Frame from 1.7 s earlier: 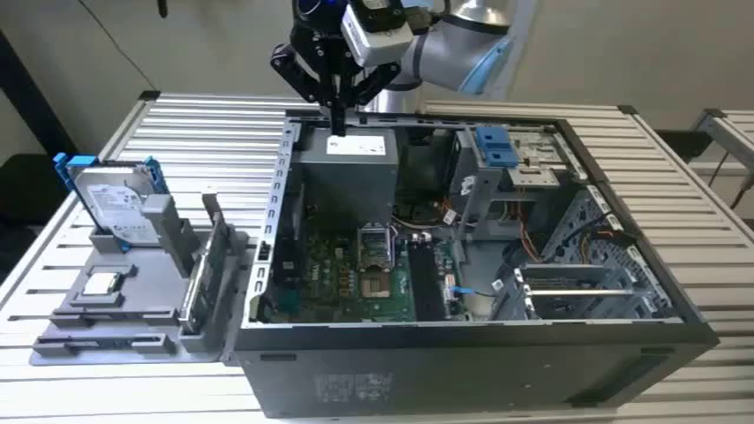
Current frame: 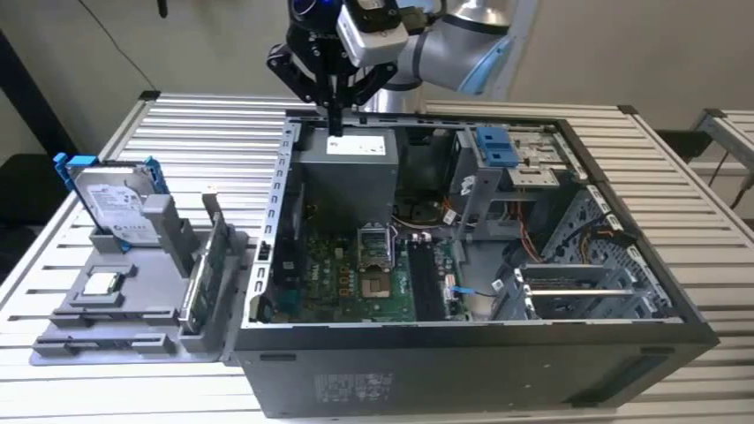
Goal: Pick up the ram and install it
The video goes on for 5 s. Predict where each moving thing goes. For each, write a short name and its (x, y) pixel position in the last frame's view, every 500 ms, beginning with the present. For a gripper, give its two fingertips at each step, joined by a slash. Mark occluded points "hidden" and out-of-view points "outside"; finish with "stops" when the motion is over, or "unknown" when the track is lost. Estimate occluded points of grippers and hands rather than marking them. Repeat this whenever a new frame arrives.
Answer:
gripper: (337, 132)/(336, 132) (336, 132)/(335, 132) (334, 132)/(334, 132) (332, 132)/(332, 132) (331, 132)/(330, 132) (327, 132)/(327, 132) (321, 132)/(321, 132) (315, 132)/(314, 132) (310, 132)/(309, 132) (303, 133)/(303, 133) (298, 133)/(298, 133)

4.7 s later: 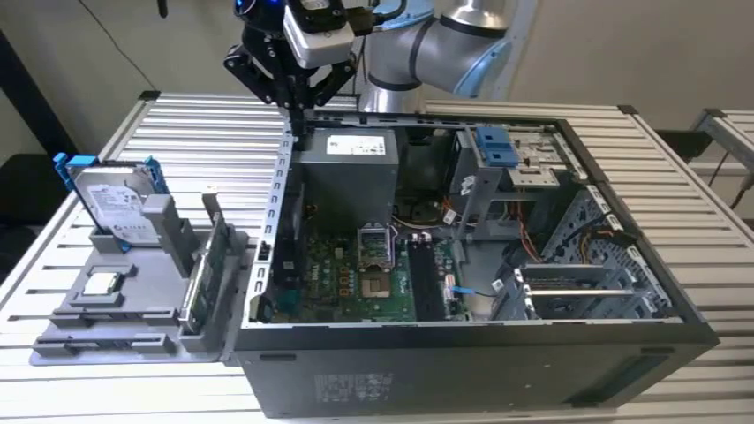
gripper: (301, 133)/(301, 133) (296, 133)/(295, 133) (290, 133)/(290, 133) (284, 133)/(284, 133) (279, 134)/(279, 134) (276, 134)/(275, 134) (273, 134)/(272, 134) (269, 134)/(269, 134) (265, 135)/(265, 135) (256, 135)/(256, 135) (249, 136)/(248, 136)

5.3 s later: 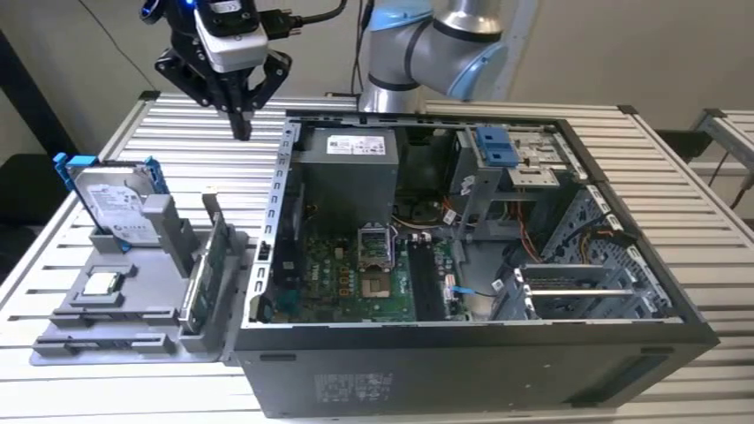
gripper: (245, 136)/(244, 136) (240, 136)/(239, 136) (235, 137)/(234, 137) (230, 137)/(229, 137) (225, 137)/(225, 137) (220, 137)/(220, 137) (216, 138)/(216, 138) (212, 138)/(212, 138) (208, 138)/(207, 138) (204, 138)/(203, 138) (199, 139)/(199, 139)

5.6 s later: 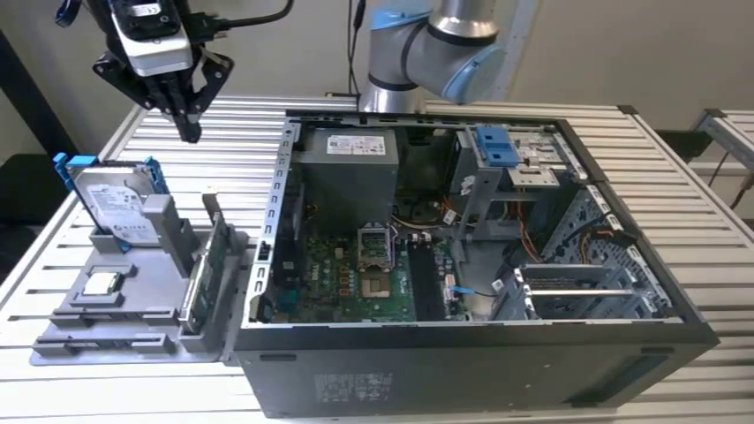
gripper: (194, 139)/(194, 139) (191, 139)/(190, 139) (188, 139)/(187, 139) (185, 140)/(185, 140) (183, 140)/(182, 140) (181, 140)/(180, 140) (175, 140)/(175, 140) (161, 141)/(160, 141) (149, 141)/(148, 141) (139, 142)/(138, 142) (126, 143)/(125, 143)

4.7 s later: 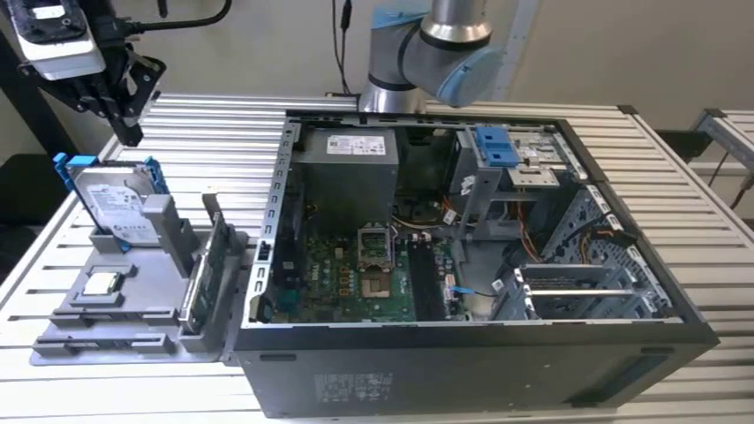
gripper: (134, 142)/(133, 142) (122, 144)/(121, 144) (116, 145)/(115, 145) (112, 146)/(112, 146) (110, 150)/(109, 150) (105, 156)/(105, 156) (102, 161)/(101, 161) (98, 167)/(98, 167) (96, 173)/(95, 173) (93, 178)/(93, 178) (91, 184)/(91, 184)

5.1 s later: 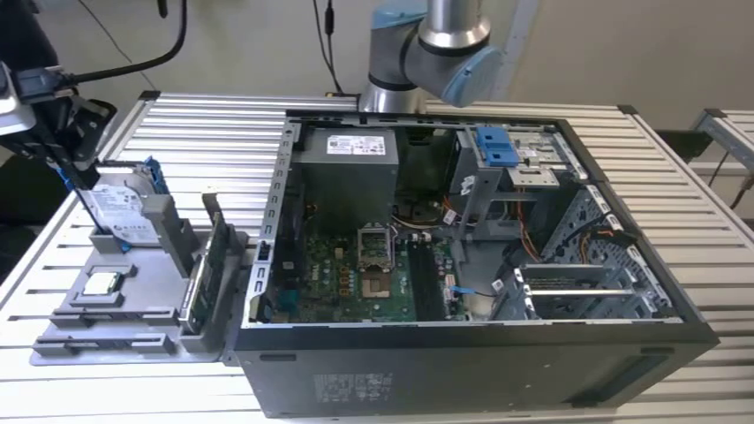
gripper: (91, 186)/(90, 186) (89, 194)/(88, 194) (87, 201)/(86, 201) (85, 208)/(84, 208) (83, 214)/(83, 214) (82, 219)/(81, 219) (81, 225)/(80, 225) (79, 232)/(78, 232) (75, 242)/(74, 242) (70, 250)/(70, 250) (65, 258)/(64, 258)

